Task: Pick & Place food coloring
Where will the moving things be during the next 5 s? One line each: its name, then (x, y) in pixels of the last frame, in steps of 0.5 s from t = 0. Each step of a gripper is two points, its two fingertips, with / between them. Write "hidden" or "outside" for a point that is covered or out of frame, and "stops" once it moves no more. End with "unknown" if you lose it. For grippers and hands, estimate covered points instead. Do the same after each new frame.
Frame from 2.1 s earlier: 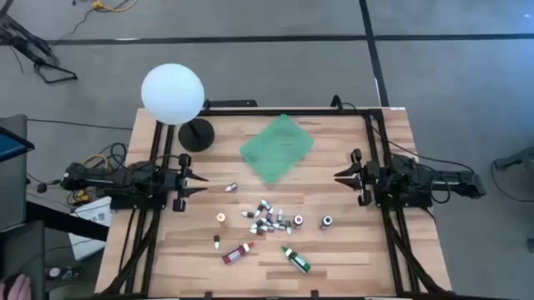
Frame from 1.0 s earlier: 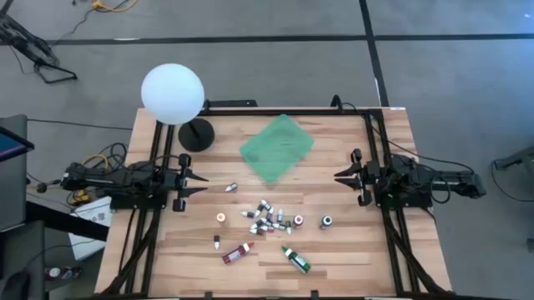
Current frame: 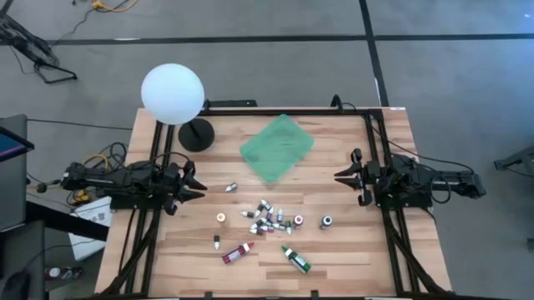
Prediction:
robot's left gripper: (207, 190)/(205, 195) (208, 180)/(207, 184) (203, 189)/(201, 195) (209, 206)/(206, 212) (223, 199)/(222, 205) (223, 195)/(223, 201) (218, 203)/(217, 209) stops
robot's right gripper: (335, 179)/(334, 176) (338, 175)/(337, 173) (346, 181)/(344, 179) (351, 181)/(349, 176) (333, 189)/(330, 180) (317, 194)/(316, 185) (317, 199)/(315, 190) (326, 212)/(324, 203) (333, 220)/(332, 211) (331, 225)/(332, 213) (327, 225)/(328, 214)

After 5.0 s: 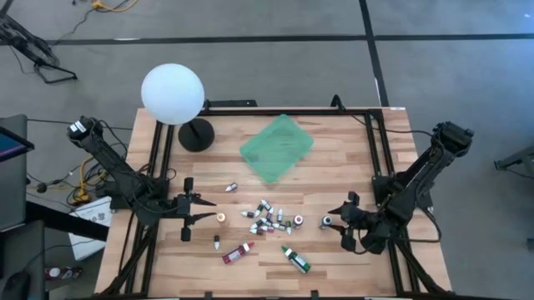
dark blue food coloring bottle: (325, 223) (325, 223) (324, 223) (323, 223) (316, 206) (306, 179) (293, 143) (288, 125) stops
robot's right gripper: (327, 225)/(328, 214) (327, 223)/(328, 216) (327, 221)/(327, 218) (326, 221)/(326, 219) (319, 212)/(320, 209) (310, 180)/(310, 178) (295, 139)/(296, 137) (289, 118)/(290, 116) (283, 118)/(284, 117) stops

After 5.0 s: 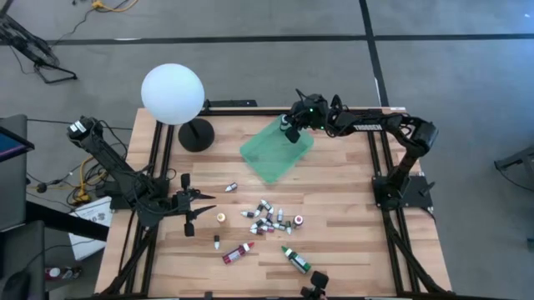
robot's left gripper: (216, 199)/(216, 205) (216, 199)/(216, 205) (216, 199)/(216, 205) (216, 199)/(216, 205) (216, 202)/(216, 208) (217, 212)/(217, 217) (222, 212)/(222, 218) stops
robot's right gripper: (285, 118)/(286, 116) (285, 118)/(286, 116) (285, 118)/(287, 115) (290, 110)/(292, 107) (296, 158)/(297, 155) (303, 199)/(302, 195) (305, 210)/(303, 206) stops

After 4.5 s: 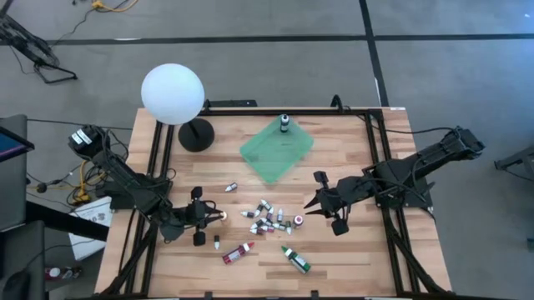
orange food coloring bottle: (224, 218) (227, 214) (231, 210) (243, 192) (256, 175) (270, 157) (281, 142) (278, 134) stops
robot's left gripper: (223, 213)/(223, 216) (224, 213)/(224, 215) (230, 204)/(231, 206) (241, 185)/(242, 187) (248, 169)/(249, 170) (271, 155)/(272, 157) (280, 133)/(281, 134) (275, 128)/(276, 129) stops

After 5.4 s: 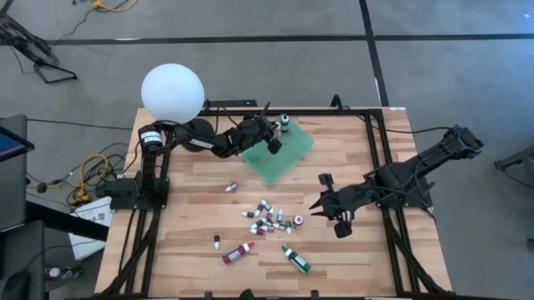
robot's left gripper: (276, 123)/(277, 124) (276, 123)/(276, 124) (280, 122)/(281, 123) (280, 122)/(281, 123) (277, 122)/(281, 126) (278, 124)/(281, 128) (278, 127)/(281, 131) (277, 152)/(279, 158) (274, 170)/(274, 177) (269, 199)/(268, 206) (256, 208)/(255, 215)

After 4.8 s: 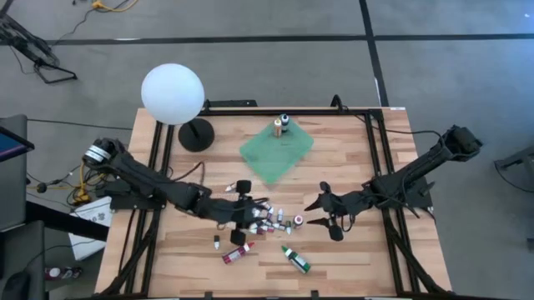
purple food coloring bottle: (298, 222) (298, 222) (298, 222) (298, 222) (298, 222) (297, 221) (296, 221) (296, 222) (295, 220) (293, 202) (290, 170)
robot's left gripper: (266, 211)/(265, 218) (238, 204)/(238, 211) (235, 202)/(235, 209) stops
robot's right gripper: (307, 223)/(305, 211) (306, 221)/(304, 209) (302, 224)/(300, 213) (299, 223)/(298, 214) (300, 222)/(298, 215) (296, 222)/(295, 215) (296, 221)/(295, 216) (296, 220)/(295, 218) (295, 219)/(295, 217) (297, 199)/(296, 196) (291, 158)/(292, 156)

